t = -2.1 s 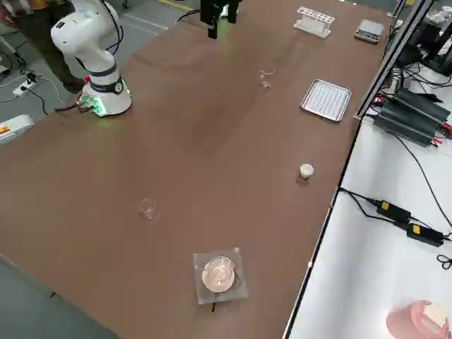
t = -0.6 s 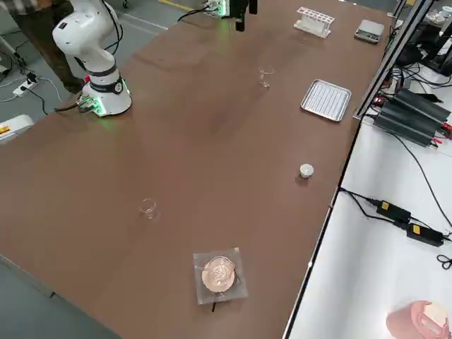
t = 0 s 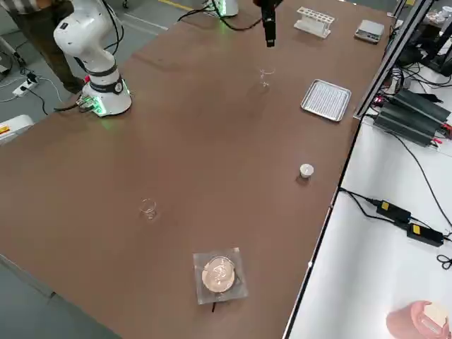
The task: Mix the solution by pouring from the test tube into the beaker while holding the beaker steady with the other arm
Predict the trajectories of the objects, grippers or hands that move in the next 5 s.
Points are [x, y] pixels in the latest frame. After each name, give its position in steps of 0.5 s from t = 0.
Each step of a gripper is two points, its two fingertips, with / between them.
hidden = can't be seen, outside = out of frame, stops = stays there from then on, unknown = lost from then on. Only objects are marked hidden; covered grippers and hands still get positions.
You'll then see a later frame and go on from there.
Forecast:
left gripper: [270, 46]/[270, 27] [292, 71]/[286, 51] [293, 79]/[284, 60] [286, 87]/[277, 68] [266, 94]/[260, 76] [264, 96]/[257, 77] [267, 95]/[259, 77] [270, 94]/[261, 76] [274, 93]/[263, 76] stops

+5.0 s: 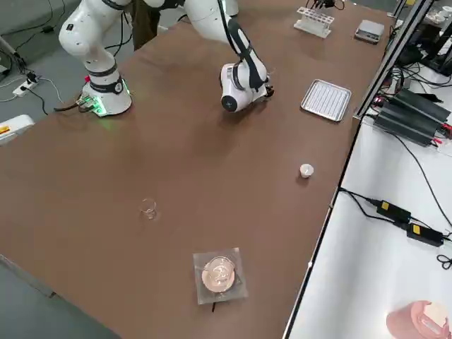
clear glass test tube: [314, 16] [315, 13] [317, 11] [317, 9] [318, 7] [319, 5] stops

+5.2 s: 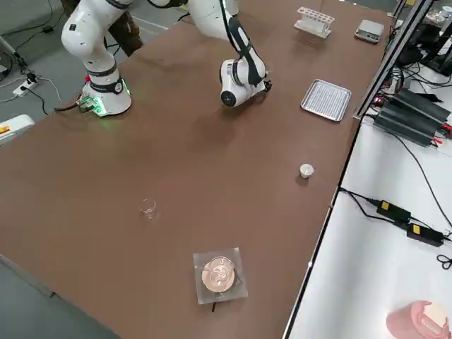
clear glass test tube: [321, 5] [314, 16] [301, 27] [288, 38] [279, 47] [276, 54] [273, 61] stops
right gripper: outside [311, 11]/[315, 13] [301, 20]/[304, 23] [287, 31]/[291, 34] [278, 40]/[282, 44] [275, 47]/[280, 50] [273, 54]/[277, 57] [271, 57]/[275, 60] stops

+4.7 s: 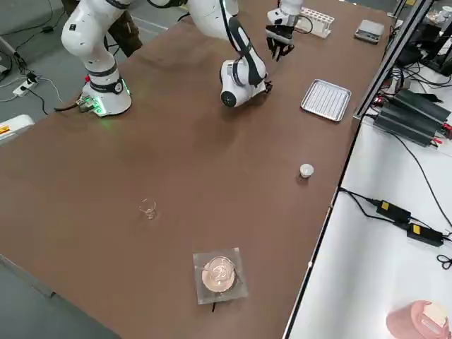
clear glass test tube: [273, 65] [275, 63] [276, 61] [277, 59] [277, 57] [278, 56] [279, 54] stops

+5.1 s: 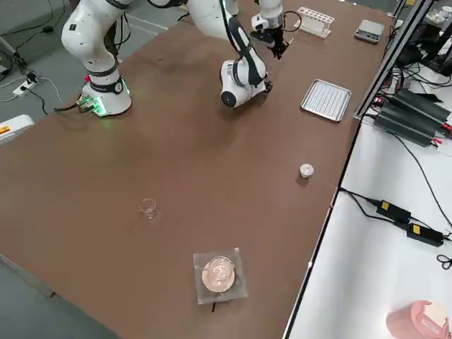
clear glass test tube: [280, 53] [290, 54] [311, 34] [328, 18] hidden hidden hidden hidden hidden hidden hidden
left gripper: [272, 86]/[263, 75] [272, 87]/[263, 76] [273, 87]/[263, 76] [274, 88]/[263, 75] [274, 90]/[263, 74] [277, 91]/[267, 73] [281, 92]/[272, 73] [286, 94]/[278, 74] [294, 97]/[288, 77] [299, 99]/[293, 78] [303, 100]/[297, 78]
right gripper: [275, 56]/[279, 59] [290, 52]/[294, 54] [311, 31]/[315, 33] [328, 14]/[333, 16] outside outside outside outside outside outside outside

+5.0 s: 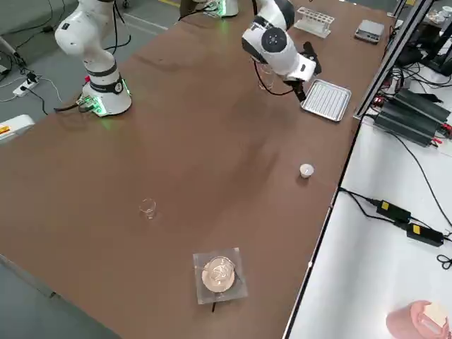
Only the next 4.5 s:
clear glass test tube: hidden hidden hidden [319, 8] [317, 12] [317, 14] [316, 16] stops
left gripper: [303, 100]/[297, 78] [294, 90]/[293, 69] [286, 79]/[288, 59] [278, 68]/[284, 49] [275, 60]/[284, 41] [272, 58]/[286, 40] [252, 56]/[269, 38] [227, 54]/[249, 36] [216, 59]/[237, 42] [208, 66]/[229, 49]
right gripper: outside outside outside [319, 2]/[323, 3] [317, 5]/[321, 7] [316, 7]/[320, 9] [315, 9]/[319, 11] [314, 11]/[319, 12] stops

